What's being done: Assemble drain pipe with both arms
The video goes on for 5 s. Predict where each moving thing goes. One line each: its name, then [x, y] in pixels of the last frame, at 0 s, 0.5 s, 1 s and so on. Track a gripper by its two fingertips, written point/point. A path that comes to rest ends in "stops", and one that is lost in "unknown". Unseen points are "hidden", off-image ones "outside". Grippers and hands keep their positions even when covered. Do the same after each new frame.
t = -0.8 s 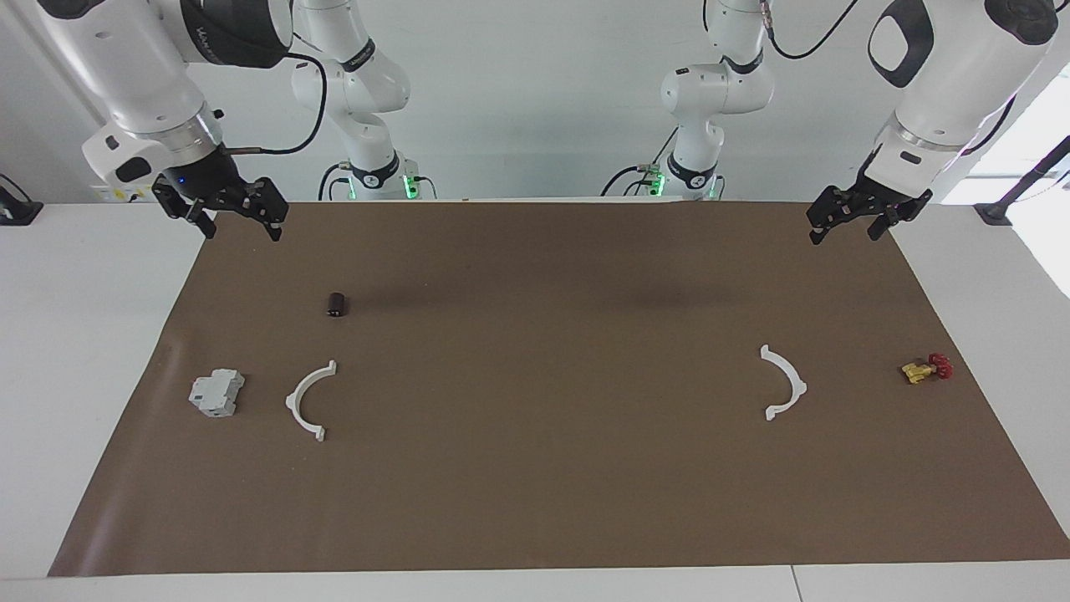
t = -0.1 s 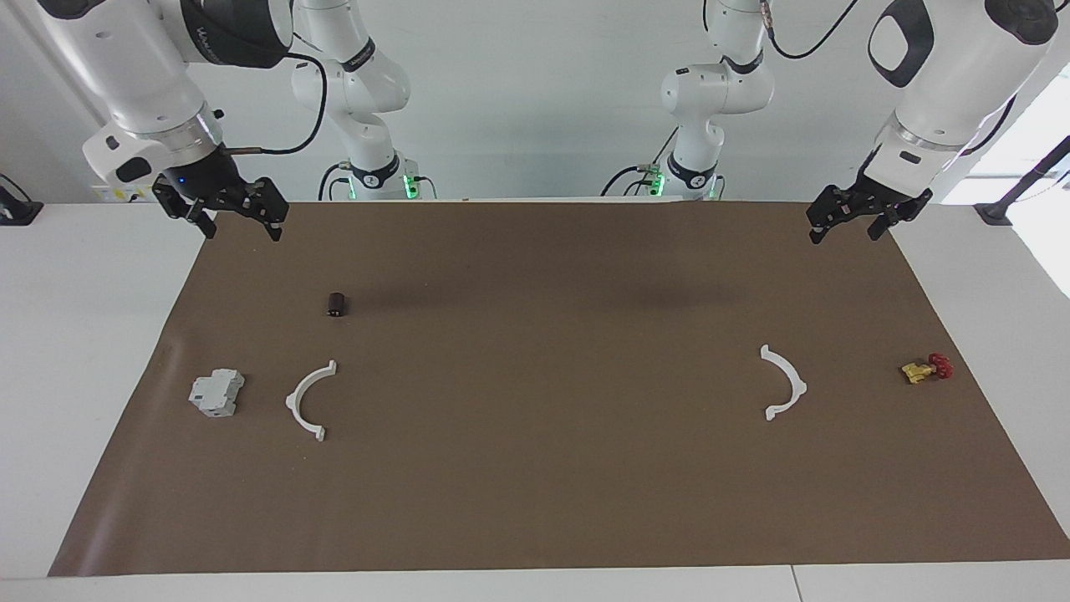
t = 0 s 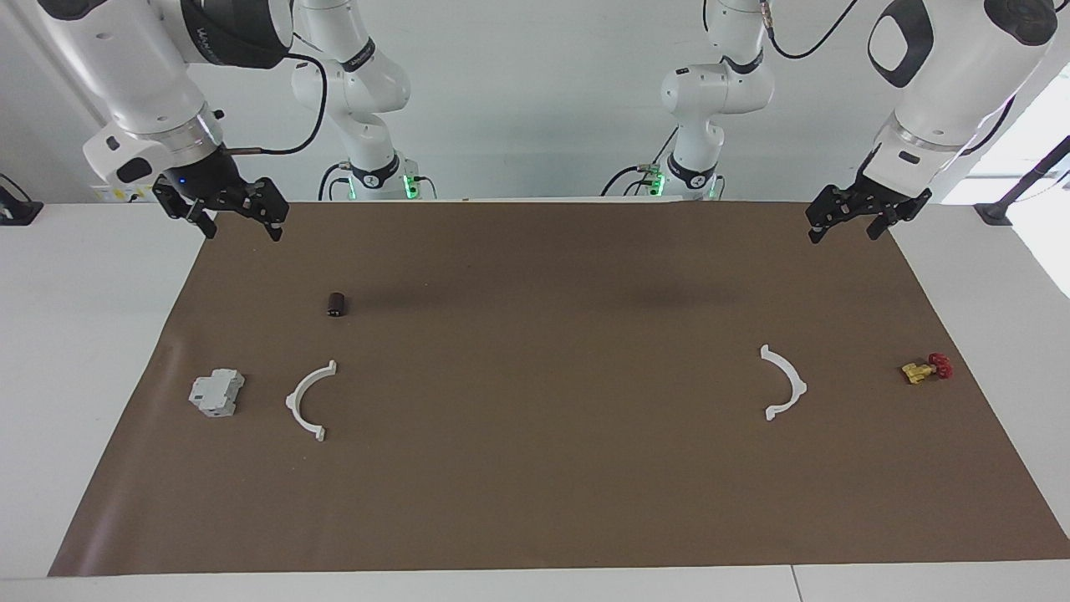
white half-ring pipe clamp: [309, 400] [309, 400] [309, 400] [309, 400] [314, 398] [323, 394] [432, 381] [528, 374] [540, 382] stops
robot's left gripper: [817, 238]/[871, 234] [816, 238]/[870, 234] [816, 239]/[870, 234] [815, 238]/[870, 234] [815, 238]/[869, 234] [818, 240]/[873, 236] [806, 306]/[859, 306] [790, 365]/[841, 374] [780, 377]/[827, 388] [789, 385]/[807, 390] [790, 382]/[801, 384]
robot's right gripper: [212, 236]/[274, 239] [221, 326]/[278, 325] [260, 383]/[307, 380] [273, 400]/[308, 395] [281, 402]/[302, 399] [293, 402]/[304, 401] [445, 374]/[456, 373] [507, 378]/[517, 376] [519, 388]/[529, 387] [511, 388]/[544, 384] [397, 335]/[454, 339]

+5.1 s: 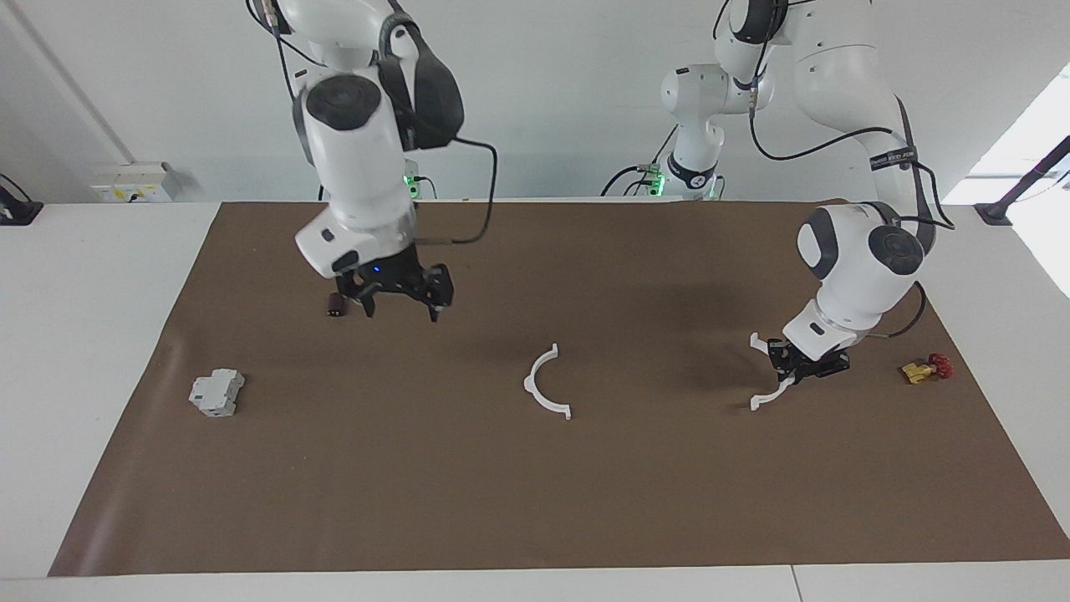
white half-ring pipe clamp: [772, 371] [699, 369] [620, 376] [598, 382] [585, 382] stops
robot's left gripper: [780, 377]/[791, 378] [698, 367]/[709, 366] [628, 376]/[638, 374] [610, 383]/[620, 381] [597, 378]/[607, 376] [595, 379]/[604, 378] [593, 379]/[603, 378] [582, 380]/[613, 376] [632, 373]/[679, 366] [748, 311]/[797, 305] [824, 241]/[879, 238]
robot's right gripper: [358, 295]/[417, 300] [295, 237]/[356, 240] [273, 246]/[332, 249] [260, 238]/[319, 242] [253, 235]/[313, 240] [210, 224]/[272, 228] [199, 230]/[260, 232] stops

